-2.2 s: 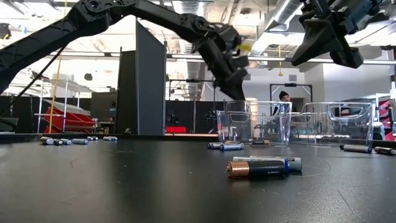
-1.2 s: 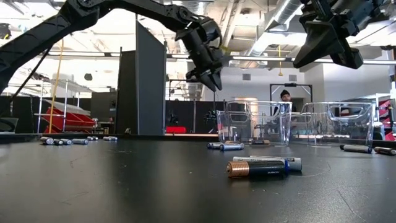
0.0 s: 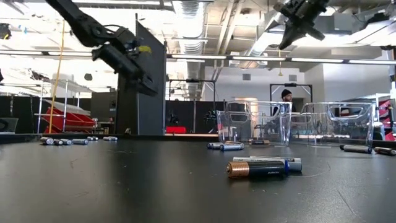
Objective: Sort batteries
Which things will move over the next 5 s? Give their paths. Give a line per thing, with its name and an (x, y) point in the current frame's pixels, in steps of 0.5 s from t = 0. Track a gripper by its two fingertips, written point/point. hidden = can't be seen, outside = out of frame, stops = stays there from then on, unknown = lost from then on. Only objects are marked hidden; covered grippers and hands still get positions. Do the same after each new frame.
clear plastic bin: (255, 123) (255, 123) (255, 123) (255, 123) (253, 123) (235, 122) (216, 122) (202, 122) (199, 122) (190, 122) (185, 121)
clear plastic bin: (334, 124) (334, 124) (334, 124) (334, 124) (322, 123) (302, 123) (282, 123) (265, 123) (262, 123) (255, 122) (252, 122)
black and copper battery: (260, 142) (260, 142) (260, 142) (260, 142) (258, 142) (237, 142) (215, 141) (203, 141) (201, 141) (192, 141) (187, 141)
left gripper: (154, 96)/(158, 93) (144, 75)/(147, 71) (135, 72)/(139, 68) (129, 74)/(134, 71) (128, 76)/(133, 72) (128, 74)/(133, 71) (129, 73)/(134, 69) (126, 66)/(131, 63) (123, 65)/(129, 61) stops
right gripper: (278, 48)/(282, 50) (303, 87)/(307, 88) (301, 113)/(306, 113) (325, 133)/(330, 133) (319, 139)/(324, 139) (284, 135)/(289, 135) (249, 131)/(254, 131) (232, 110)/(236, 111) (234, 117)/(239, 117) (227, 119)/(231, 119) (240, 86)/(243, 87)

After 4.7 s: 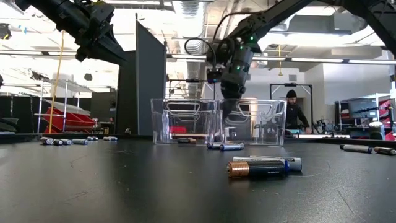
left gripper: (123, 65)/(128, 61) (121, 64)/(125, 61) (120, 62)/(124, 57) (120, 58)/(123, 50) (121, 67)/(125, 59) (123, 83)/(130, 79) (148, 95)/(154, 90) (188, 103)/(195, 97) (217, 122)/(226, 118) (219, 137)/(227, 136) (220, 149)/(228, 150)
right gripper: (223, 118)/(226, 119) (251, 64)/(255, 65) (277, 56)/(281, 58) (302, 80)/(307, 83) (313, 93)/(320, 97) (317, 99)/(325, 105) (325, 98)/(333, 105) (330, 95)/(337, 102) outside outside outside

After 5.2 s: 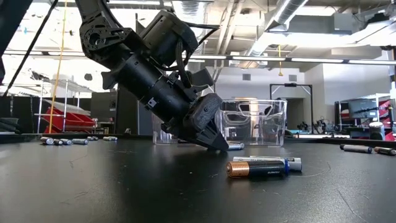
silver and blue battery: (232, 147) (232, 147) (232, 147) (232, 147) (232, 147) (232, 147) (228, 146) (229, 104) (232, 83) (238, 92) (238, 117)
left gripper: (220, 149)/(228, 150) (221, 149)/(228, 150) (226, 149)/(234, 150) (231, 149)/(237, 150) (231, 149)/(237, 151) (231, 149)/(236, 151) (227, 148)/(231, 149) (229, 107)/(233, 105) (232, 85)/(237, 82) (239, 94)/(243, 92) (238, 119)/(243, 117)

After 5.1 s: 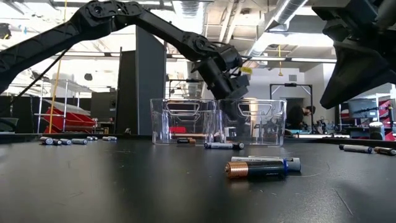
silver and blue battery: (238, 121) (240, 125) (239, 133) (239, 140) stops
silver and blue battery: (358, 149) (358, 149) (358, 149) (358, 149) (358, 149) (358, 149) (356, 149) (356, 149) (350, 149) stops
left gripper: (238, 122)/(243, 121) (234, 118)/(243, 117) (219, 84)/(227, 81) (205, 51)/(210, 44) (171, 40)/(176, 32) (169, 40)/(174, 32) (170, 40)/(174, 31) stops
right gripper: (320, 102)/(327, 109) (319, 102)/(326, 109) outside outside outside outside (385, 151)/(395, 159) (369, 151)/(384, 159) (368, 152)/(381, 159) (365, 139)/(376, 145) (362, 125)/(371, 130)

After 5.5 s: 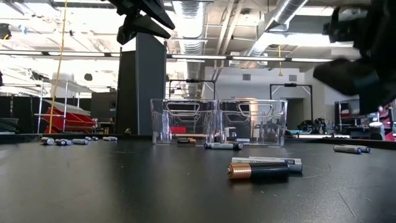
black and copper battery: hidden hidden (290, 13) (212, 31) (172, 76) (184, 119) (188, 123) (188, 134) (188, 136) stops
left gripper: (170, 37)/(174, 28) (168, 45)/(173, 36) (165, 51)/(171, 44) (154, 49)/(159, 44) (138, 41)/(143, 37) stops
right gripper: (359, 110)/(365, 114) (328, 56)/(333, 58) (285, 14)/(291, 15) (207, 31)/(215, 32) (168, 75)/(173, 76) (181, 120)/(186, 121) (185, 124)/(191, 125) (186, 135)/(191, 136) (185, 135)/(192, 136) (197, 116)/(205, 117) (214, 92)/(220, 94)

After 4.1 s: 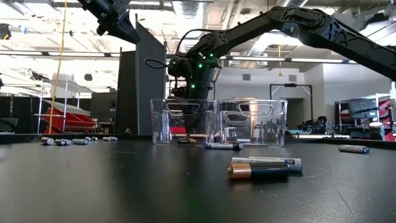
left gripper: (136, 44)/(140, 40) (137, 43)/(141, 39) (137, 42)/(142, 38) (137, 41)/(142, 37) (152, 52)/(156, 45) (166, 79)/(171, 73) (176, 114)/(182, 112) (188, 122)/(193, 121) (201, 113)/(205, 110) (212, 109)/(216, 106) (212, 117)/(217, 114)
right gripper: (184, 135)/(192, 136) (201, 111)/(208, 112) (217, 87)/(223, 89) (233, 63)/(238, 66) (302, 43)/(305, 50) (358, 85)/(363, 91) (365, 104)/(371, 110) (368, 111)/(375, 117) stops

